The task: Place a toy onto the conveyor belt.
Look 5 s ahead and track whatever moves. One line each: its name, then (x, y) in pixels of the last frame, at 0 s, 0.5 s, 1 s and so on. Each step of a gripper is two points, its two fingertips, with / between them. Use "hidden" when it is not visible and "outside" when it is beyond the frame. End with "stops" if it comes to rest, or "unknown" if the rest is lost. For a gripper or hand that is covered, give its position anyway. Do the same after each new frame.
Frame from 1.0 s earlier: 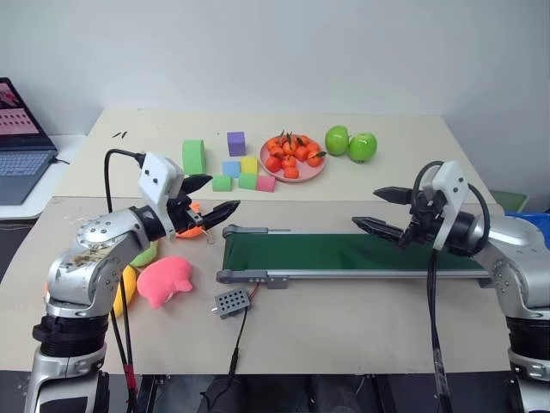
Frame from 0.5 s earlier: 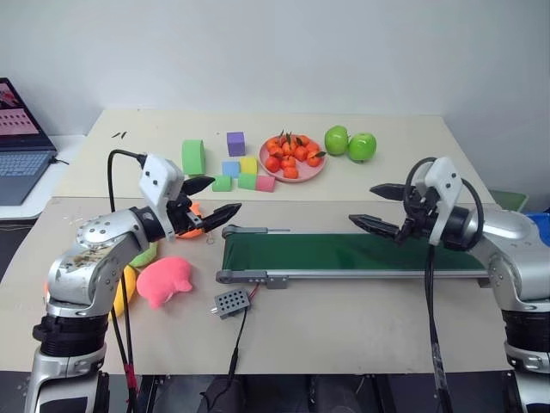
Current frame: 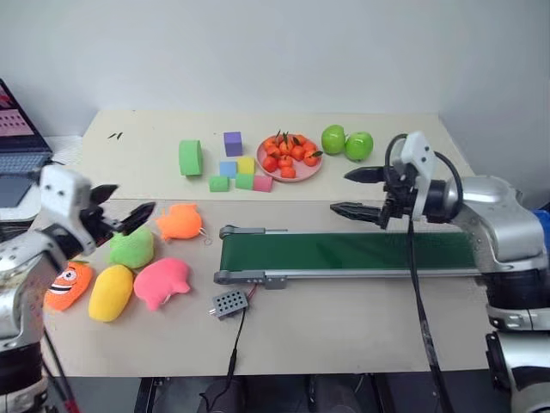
orange carrot plush toy with face: (71, 283) (71, 283) (68, 282) (57, 263) (40, 218) (176, 174) (246, 207) (262, 237) (254, 247) (299, 250) (343, 253)
left gripper: (119, 186)/(156, 203) (52, 238)/(95, 238) (44, 268)/(88, 267) (39, 269)/(78, 271) (26, 231)/(53, 231) (159, 179)/(176, 190) (230, 200)/(235, 218) (247, 225)/(248, 243) (268, 230)/(243, 253) (260, 210)/(249, 238) (252, 191)/(255, 223)
right gripper: (344, 176)/(330, 206) (314, 196)/(313, 231) (305, 204)/(307, 240) (310, 201)/(310, 237) (312, 198)/(310, 234) (318, 195)/(312, 231) (330, 194)/(320, 231) (333, 196)/(321, 232) (336, 194)/(322, 230) (352, 192)/(339, 227) (368, 189)/(356, 224)

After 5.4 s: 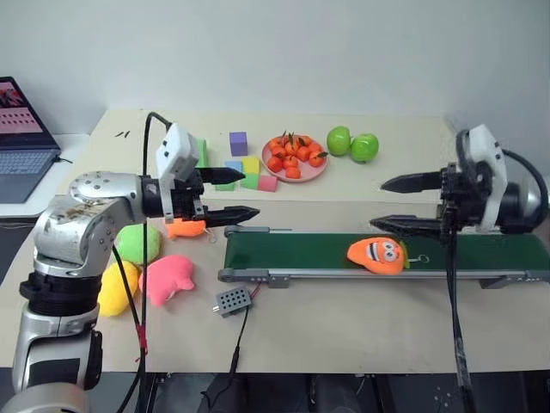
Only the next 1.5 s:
orange carrot plush toy with face: (378, 256) (428, 255) (477, 255) (527, 255)
left gripper: (245, 176)/(260, 211) (246, 169)/(263, 204) (246, 163)/(265, 197) (246, 157)/(266, 190)
right gripper: (381, 187)/(370, 221) (374, 179)/(366, 214) (372, 177)/(364, 212) (370, 176)/(363, 210)

